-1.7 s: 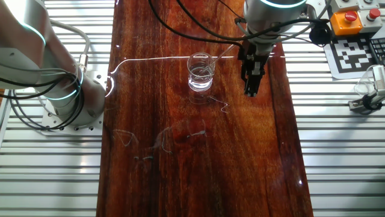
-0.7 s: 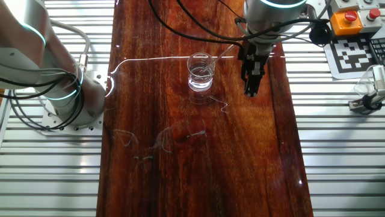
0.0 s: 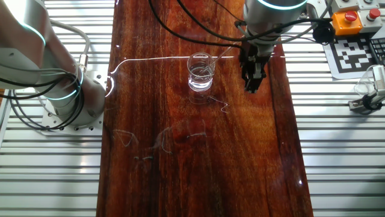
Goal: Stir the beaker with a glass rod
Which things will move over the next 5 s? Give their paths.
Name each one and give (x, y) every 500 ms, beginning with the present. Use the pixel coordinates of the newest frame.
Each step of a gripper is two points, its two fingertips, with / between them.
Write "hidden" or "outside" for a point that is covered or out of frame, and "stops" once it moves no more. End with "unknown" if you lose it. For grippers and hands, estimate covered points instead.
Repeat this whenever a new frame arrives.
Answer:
gripper: (243, 66)/(248, 90) (244, 75)/(246, 84) (245, 79)/(245, 79) (244, 80)/(244, 80) (242, 76)/(242, 76) (240, 72)/(240, 72) (240, 72)/(240, 72) (240, 70)/(240, 70) (239, 58)/(239, 58) (238, 51)/(238, 51) (238, 51)/(238, 51)

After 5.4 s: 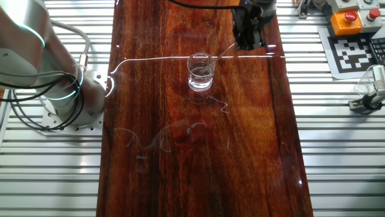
gripper: (238, 49)/(238, 49) (237, 42)/(239, 47) (236, 34)/(240, 46) (236, 34)/(240, 46) (237, 36)/(239, 44) (240, 31)/(245, 43) (242, 29)/(247, 42) (243, 32)/(246, 40) (243, 33)/(245, 39) (243, 36)/(244, 38) (243, 34)/(244, 36)

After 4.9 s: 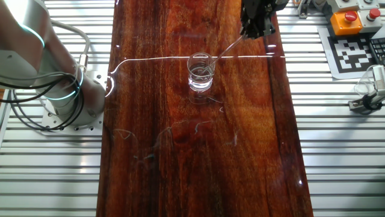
gripper: (243, 35)/(244, 37) (243, 31)/(243, 33) (250, 27)/(251, 29) (247, 29)/(248, 31) (245, 26)/(246, 28) (246, 28)/(247, 30) (239, 28)/(240, 30) stops

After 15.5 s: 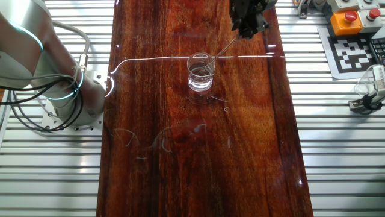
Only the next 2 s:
gripper: (235, 32)/(239, 38) (236, 44)/(240, 50) (237, 44)/(240, 50) (246, 72)/(246, 72) (243, 72)/(248, 77)

